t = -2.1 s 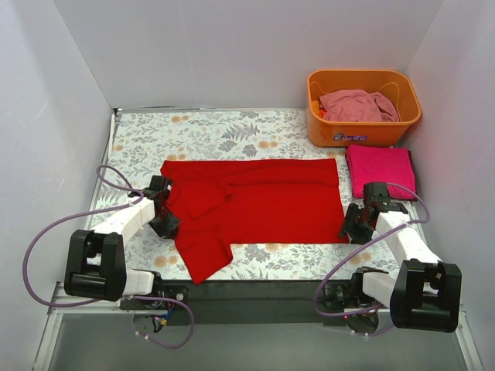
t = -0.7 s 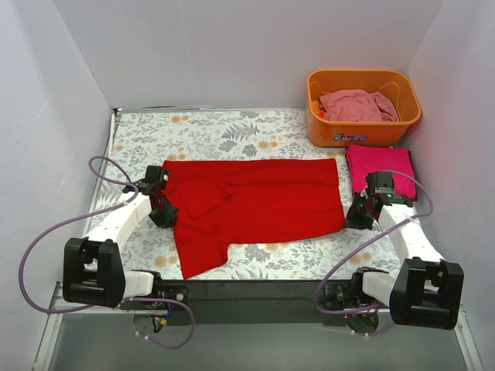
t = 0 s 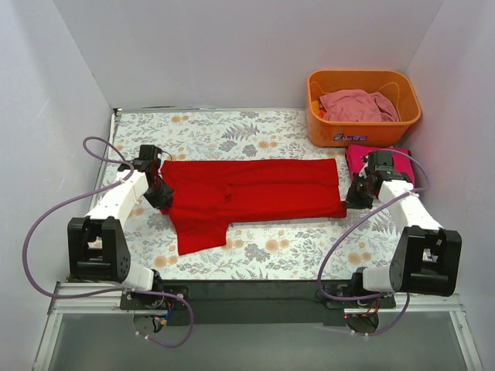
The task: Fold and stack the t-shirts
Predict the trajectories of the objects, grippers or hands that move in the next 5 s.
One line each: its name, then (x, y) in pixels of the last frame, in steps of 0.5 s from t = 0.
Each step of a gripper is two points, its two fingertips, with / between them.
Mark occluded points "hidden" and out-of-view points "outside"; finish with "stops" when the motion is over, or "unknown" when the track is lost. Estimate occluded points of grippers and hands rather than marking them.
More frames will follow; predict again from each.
red t-shirt: (247, 196) (246, 191) (245, 190) (245, 189) (245, 188) (245, 187) (245, 186) (245, 186) (245, 186) (247, 184) (248, 183)
robot's left gripper: (171, 205)/(171, 205) (172, 199)/(172, 199) (172, 197)/(172, 197) (171, 196)/(171, 196) (169, 191)/(169, 191) (166, 195)/(169, 187) (165, 198)/(171, 182) (193, 227)/(200, 217) (198, 230)/(200, 228) (201, 191)/(201, 191) (201, 164)/(201, 164)
robot's right gripper: (346, 205)/(346, 205) (346, 195)/(346, 195) (343, 192)/(343, 192) (342, 190)/(342, 190) (342, 191)/(342, 192) (335, 190)/(345, 192) (326, 180)/(344, 182) (311, 204)/(329, 204) (307, 206)/(326, 206) stops

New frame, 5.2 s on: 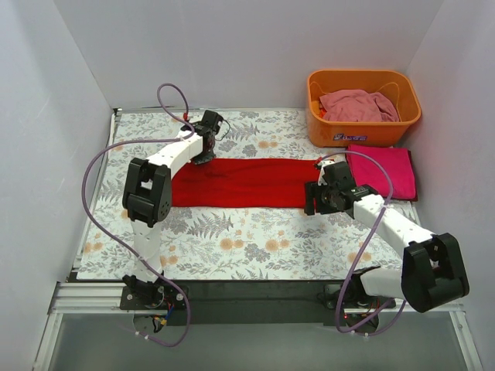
red t-shirt: (248, 182) (248, 182) (248, 182) (248, 182) (248, 185) (251, 190) (254, 192) (256, 196) (260, 203) stops
robot's left gripper: (202, 162)/(202, 162) (187, 167)/(195, 154) (158, 209)/(160, 193) (165, 201)/(165, 190) (162, 204)/(162, 203) (154, 217)/(154, 212) (162, 196)/(164, 186) (182, 220)/(183, 216) (176, 237)/(178, 231) (185, 202)/(187, 194) (196, 190)/(197, 185)
robot's right gripper: (305, 209)/(323, 207) (315, 202)/(333, 203) (322, 197)/(333, 203) (321, 193)/(330, 199) (326, 198)/(334, 205) (334, 200)/(343, 208) (302, 184)/(314, 185) (302, 202)/(315, 203) (317, 214)/(330, 217) (275, 185)/(284, 183) (239, 182)/(245, 179)

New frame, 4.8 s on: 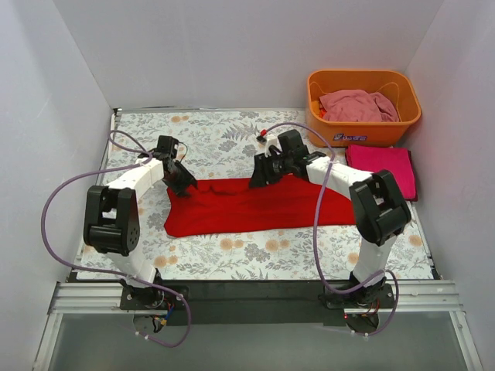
robot's left gripper: (194, 192)/(195, 186) (198, 192)/(199, 186) (199, 191)/(200, 185) (200, 189)/(201, 184) (202, 188)/(203, 185) (203, 185)/(203, 185) (200, 184)/(200, 184) (198, 186)/(198, 186) (195, 193)/(195, 193) (194, 202)/(194, 202) (188, 205)/(191, 198)
robot's right gripper: (249, 184)/(256, 181) (230, 182)/(236, 180) (228, 185)/(229, 185) (229, 184)/(229, 184) (229, 184)/(229, 184) (229, 184)/(229, 184) (233, 188)/(233, 188) (234, 187)/(234, 187) (233, 196)/(233, 196) (235, 201)/(235, 201) (234, 202)/(238, 198)

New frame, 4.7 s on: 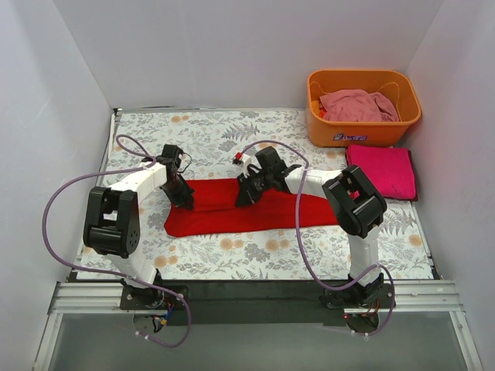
red t-shirt: (260, 204) (260, 204) (260, 204) (260, 204) (260, 204) (258, 206) (255, 213) (254, 211) (254, 210) (258, 202) (268, 190)
robot's left gripper: (194, 206)/(194, 206) (187, 201)/(190, 195) (196, 205)/(196, 204) (194, 211)/(195, 207) (182, 217)/(185, 207) (183, 205)/(186, 197) (195, 159)/(200, 151) (186, 136)/(193, 118) (179, 188)/(186, 169) (184, 202)/(191, 182) (187, 209)/(194, 190)
robot's right gripper: (235, 204)/(236, 203) (233, 199)/(237, 195) (229, 202)/(230, 201) (238, 209)/(240, 208) (284, 204)/(299, 198) (295, 223)/(310, 217) (252, 261)/(264, 253) (238, 192)/(246, 187) (213, 175)/(220, 172) (224, 155)/(232, 155) (248, 132)/(257, 133)

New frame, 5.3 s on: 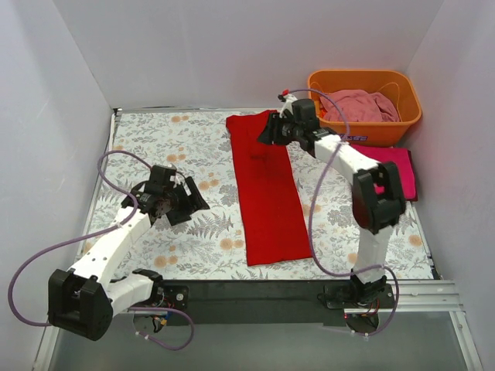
red t-shirt: (268, 190) (268, 190) (268, 190) (268, 190) (268, 190) (268, 190) (266, 194) (262, 203) (261, 192) (260, 181) (260, 177)
robot's left gripper: (198, 220)/(207, 201) (222, 247)/(233, 232) (234, 257)/(245, 246) (239, 260)/(249, 250) (246, 261)/(251, 257) (248, 264)/(251, 261) (250, 263)/(250, 263) (230, 282)/(230, 282) (233, 219)/(233, 219) (229, 195)/(229, 195) (229, 184)/(229, 184)
robot's right gripper: (258, 138)/(268, 138) (300, 222)/(312, 221) (307, 252)/(316, 252) (310, 253)/(310, 253) (308, 253)/(308, 253) (308, 253)/(308, 253) (306, 255)/(306, 255) (300, 276)/(300, 276) (292, 218)/(292, 218) (295, 194)/(295, 194) (293, 185)/(293, 185)

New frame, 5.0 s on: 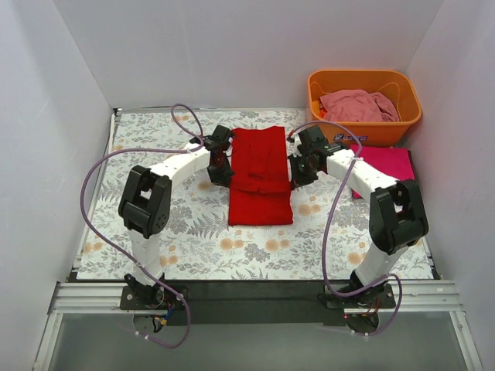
red t-shirt: (260, 177) (260, 175) (259, 174) (259, 174) (259, 174) (257, 176) (250, 186) (248, 190) stops
robot's left gripper: (229, 184)/(229, 184) (229, 180)/(229, 180) (230, 176)/(230, 176) (221, 181)/(226, 174) (247, 197)/(249, 195) (246, 210)/(247, 208) (235, 224)/(237, 222) (230, 223)/(231, 221) (228, 232)/(229, 230) (228, 233)/(228, 232) (222, 201)/(223, 199)
robot's right gripper: (293, 186)/(293, 186) (294, 180)/(294, 180) (293, 178)/(293, 178) (290, 174)/(297, 173) (273, 188)/(275, 187) (267, 187)/(270, 186) (261, 157)/(264, 156) (238, 198)/(240, 197) (231, 201)/(233, 200) (246, 152)/(248, 152) (255, 185)/(257, 185)

